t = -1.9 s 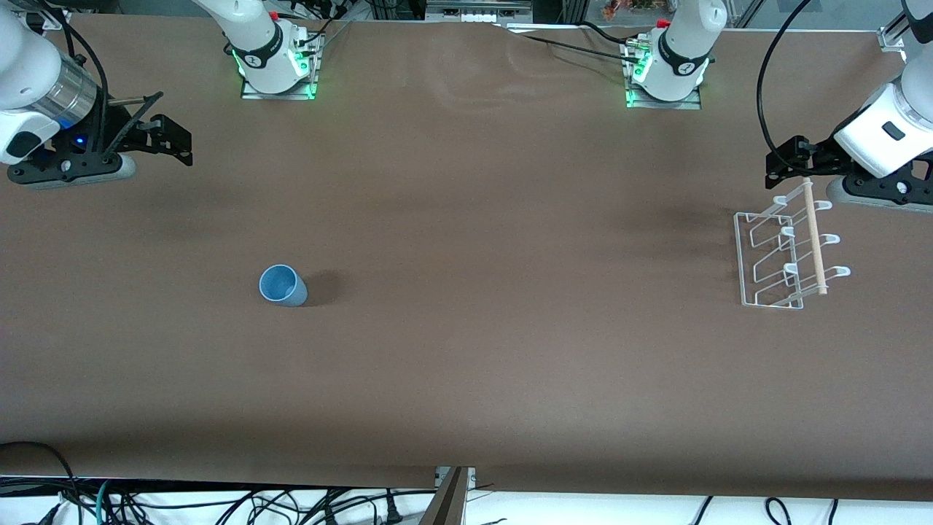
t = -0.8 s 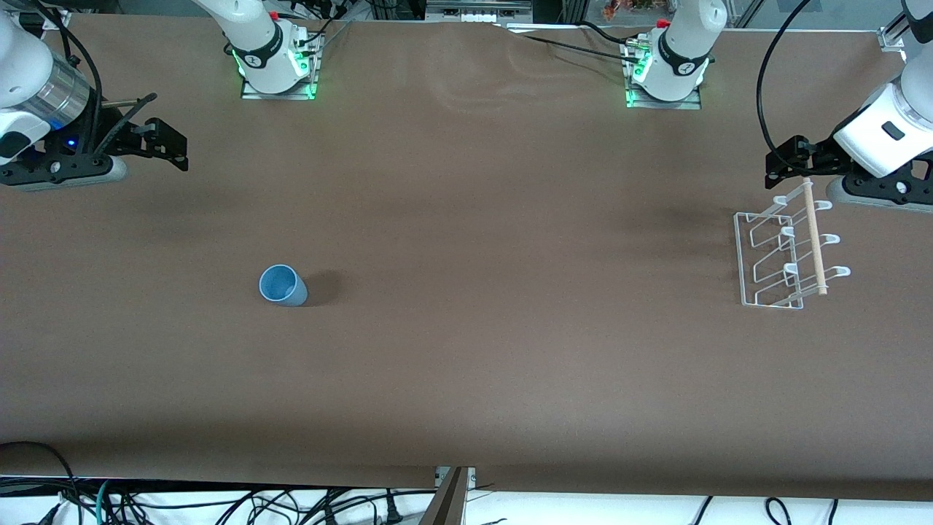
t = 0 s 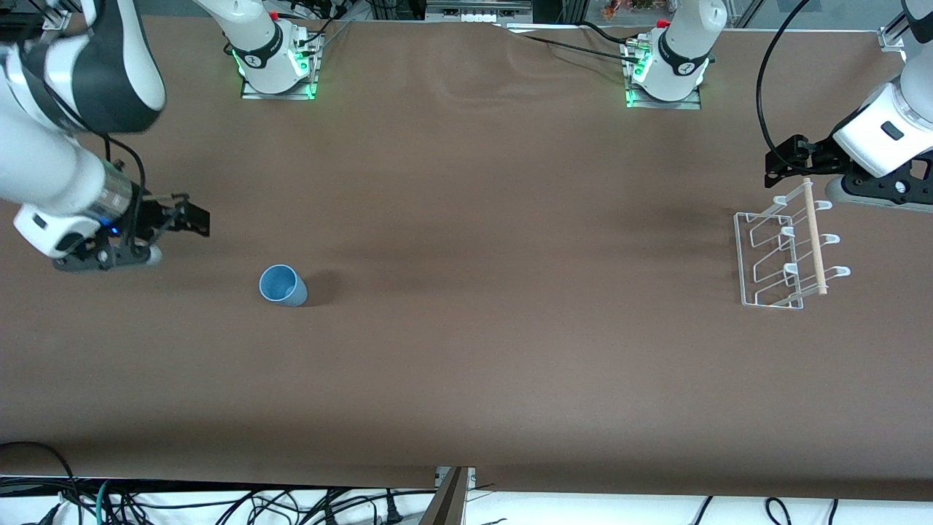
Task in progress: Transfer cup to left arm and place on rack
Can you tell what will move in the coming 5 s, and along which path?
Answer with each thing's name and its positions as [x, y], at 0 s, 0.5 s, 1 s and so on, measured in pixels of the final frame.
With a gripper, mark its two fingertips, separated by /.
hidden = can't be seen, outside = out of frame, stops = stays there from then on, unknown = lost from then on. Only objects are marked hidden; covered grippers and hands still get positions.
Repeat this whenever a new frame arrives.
blue plastic cup: [283, 286] [283, 286] [283, 286] [283, 286] [286, 287] [288, 289] [319, 284] [389, 266] [443, 250] [490, 235] [535, 219]
robot's left gripper: [767, 183]/[826, 191] [763, 182]/[822, 190] [763, 182]/[822, 190] [763, 182]/[822, 190] [763, 182]/[822, 190] [762, 181]/[822, 190] [762, 181]/[821, 190] [761, 181]/[821, 190] [761, 181]/[820, 190] [752, 182]/[810, 191] [666, 176]/[708, 201]
robot's right gripper: [153, 236]/[204, 232] [199, 269]/[242, 265] [220, 282]/[261, 277] [233, 285]/[273, 280] [255, 287]/[273, 285] [265, 290]/[267, 290] [295, 281]/[297, 282] [368, 258]/[370, 259] [438, 229]/[439, 230] [479, 222]/[481, 224] [522, 199]/[524, 201]

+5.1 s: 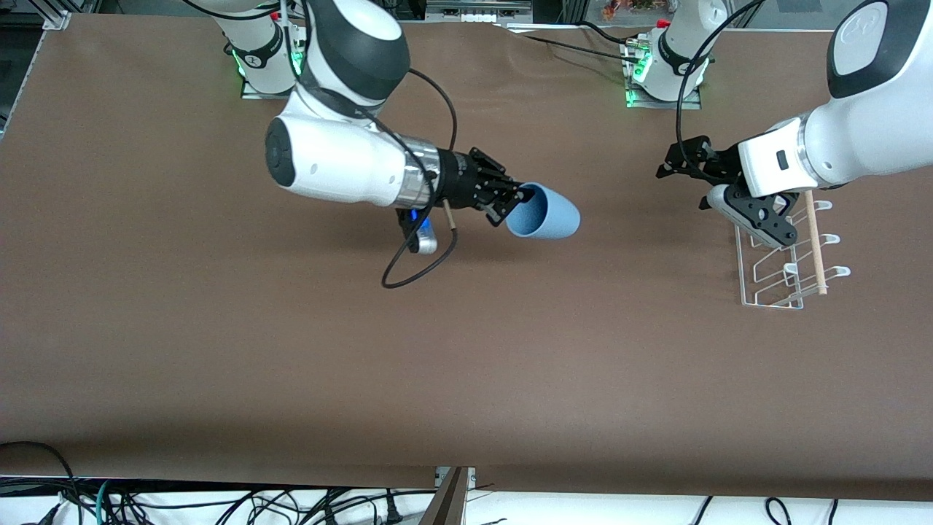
blue plastic cup: [542, 213] [568, 188] [569, 187] [566, 189] [565, 190] [570, 191] [606, 191] hidden [819, 194] [820, 203] [797, 203]
robot's left gripper: [658, 172]/[697, 201] [616, 150]/[641, 200] [590, 138]/[599, 195] [570, 166]/[572, 220] [555, 170]/[555, 215] [558, 171]/[559, 215] [611, 175]/[613, 218] [698, 178]/[712, 216] [790, 182]/[812, 218] [805, 193]/[824, 228] [793, 196]/[806, 225]
robot's right gripper: [531, 192]/[532, 194] [556, 168]/[557, 170] [556, 169]/[557, 171] [556, 169]/[557, 171] [554, 171]/[555, 173] [539, 177]/[545, 186] [415, 177]/[439, 214] [237, 215]/[268, 247] [213, 233]/[249, 262] [169, 245]/[213, 259] [190, 259]/[233, 266]

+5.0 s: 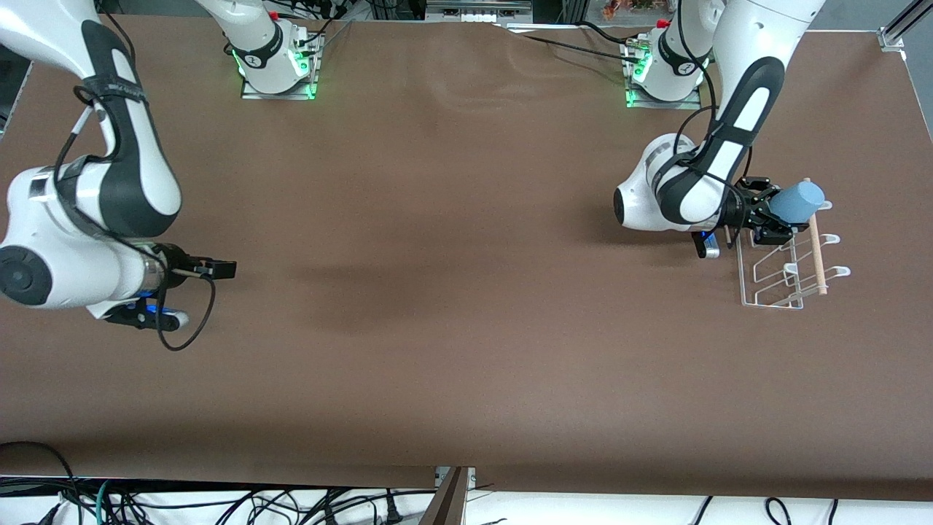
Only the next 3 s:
blue plastic cup: [796, 203] [806, 208] [805, 212] [772, 239] hidden [768, 239] [768, 239]
robot's left gripper: [793, 197]/[807, 226] [804, 203]/[817, 232] [805, 205]/[818, 234] [804, 203]/[824, 234] [790, 197]/[835, 217] [763, 204]/[818, 215] [738, 211]/[794, 225]
robot's right gripper: [188, 260]/[231, 267] [175, 240]/[221, 246] [125, 200]/[179, 207] [138, 201]/[191, 206] [120, 179]/[176, 185] [115, 165]/[174, 168] [112, 156]/[171, 155]

